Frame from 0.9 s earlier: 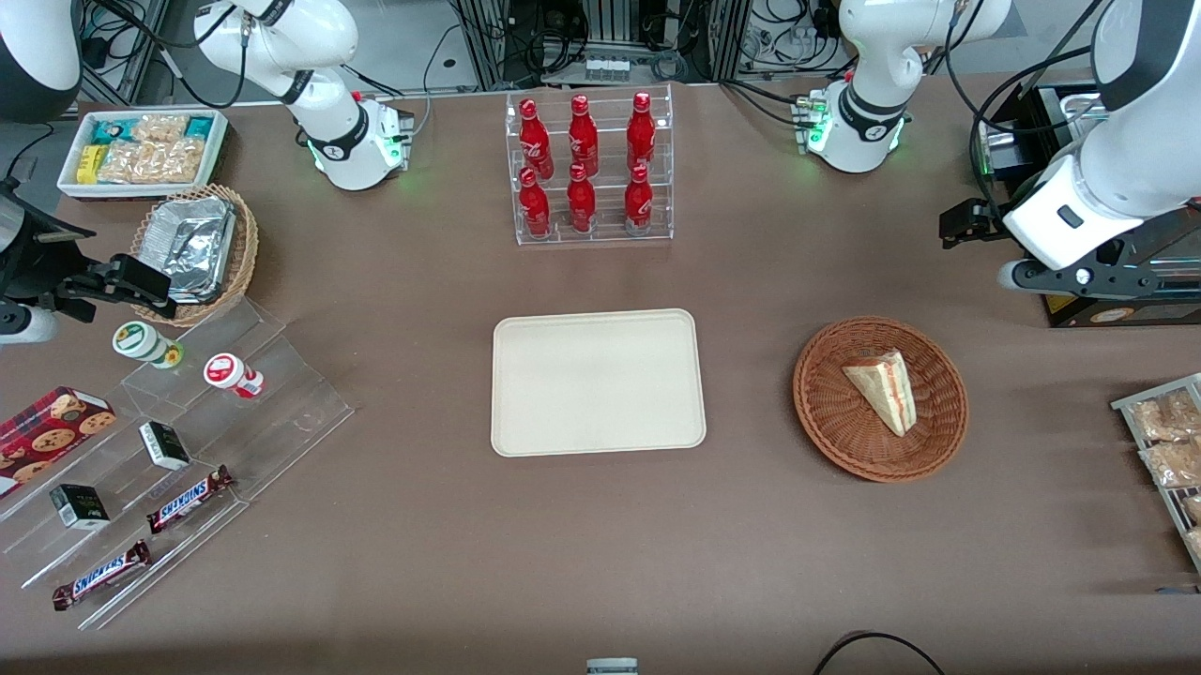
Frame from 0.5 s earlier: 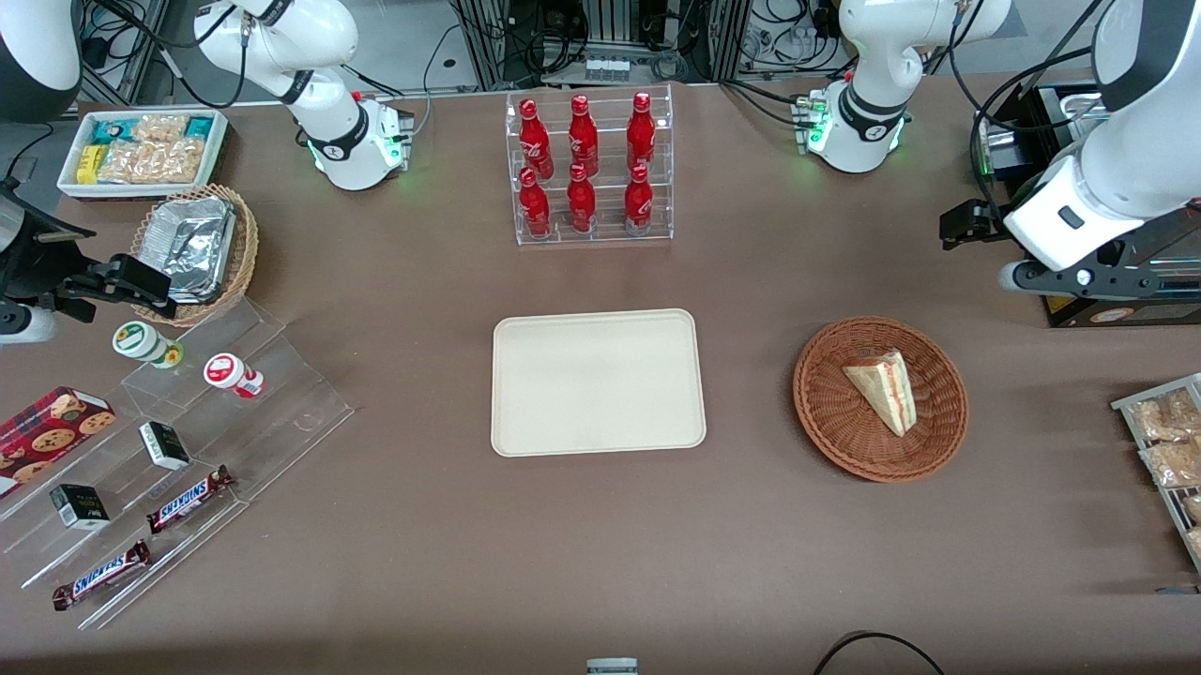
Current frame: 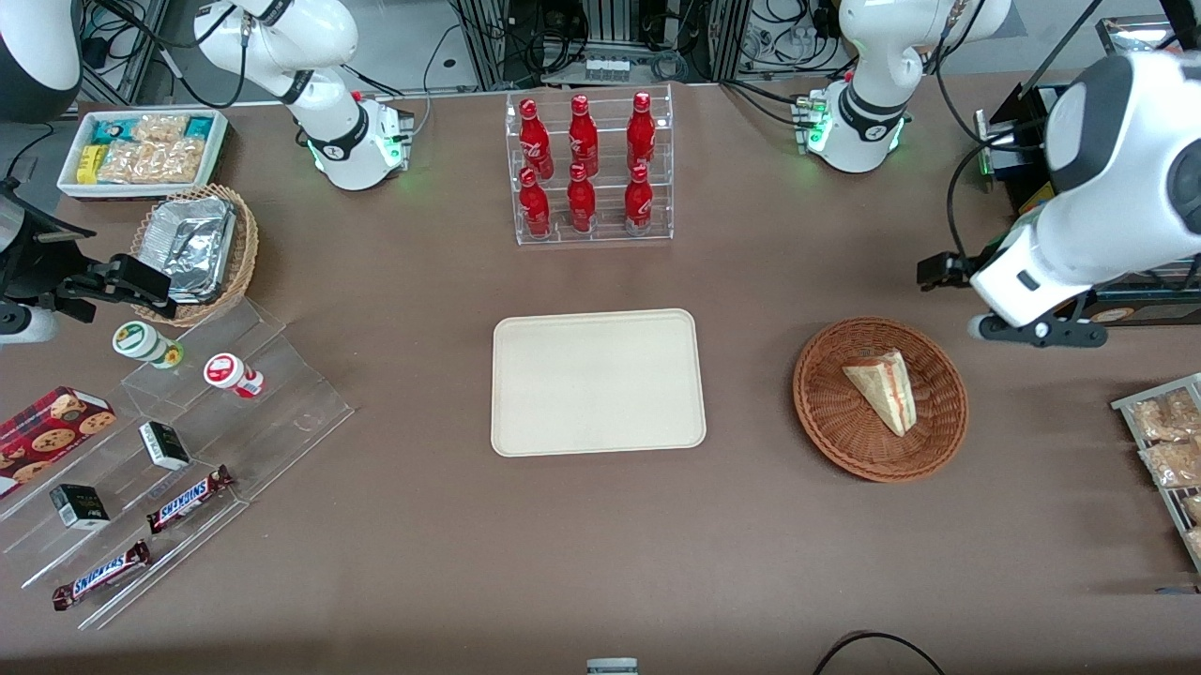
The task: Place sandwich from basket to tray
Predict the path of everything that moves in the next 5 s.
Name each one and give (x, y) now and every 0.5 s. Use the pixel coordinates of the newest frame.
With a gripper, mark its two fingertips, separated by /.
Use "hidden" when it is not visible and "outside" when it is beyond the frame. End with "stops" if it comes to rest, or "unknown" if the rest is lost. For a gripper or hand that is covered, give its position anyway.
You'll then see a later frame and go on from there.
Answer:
triangular sandwich: (884, 390) (884, 390) (884, 390) (884, 390) (884, 390) (884, 390) (886, 389) (886, 382) (819, 376) (736, 372) (652, 371)
gripper: (926, 285)/(995, 289) (903, 318)/(965, 321) (894, 338)/(952, 339) (890, 361)/(940, 344) (873, 380)/(915, 353) (866, 383)/(906, 357) (874, 379)/(890, 368) (888, 362)/(895, 357) (825, 342)/(834, 339) (735, 347)/(744, 345) (649, 354)/(658, 353)

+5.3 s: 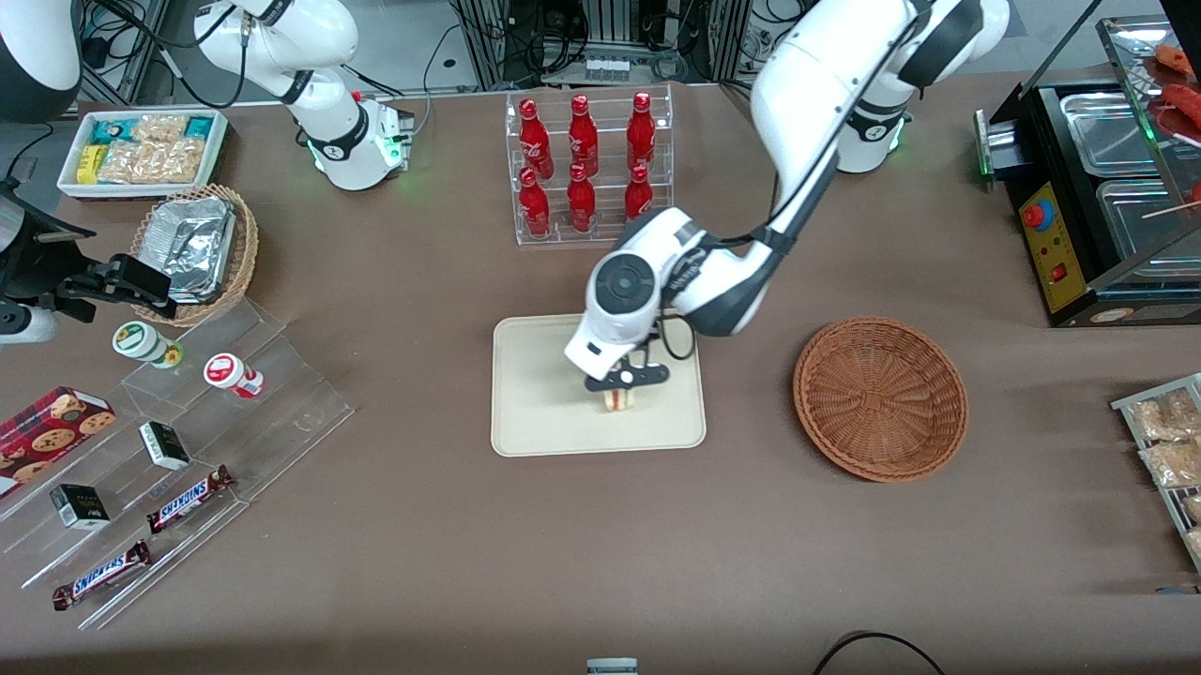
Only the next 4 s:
gripper: (611, 348)/(619, 347) (592, 349)/(600, 348) (595, 353)/(603, 351) (578, 358)/(614, 350) (573, 346)/(624, 333) (636, 361)/(693, 357) (744, 362)/(806, 359) (838, 337)/(903, 341) (908, 287)/(977, 294)

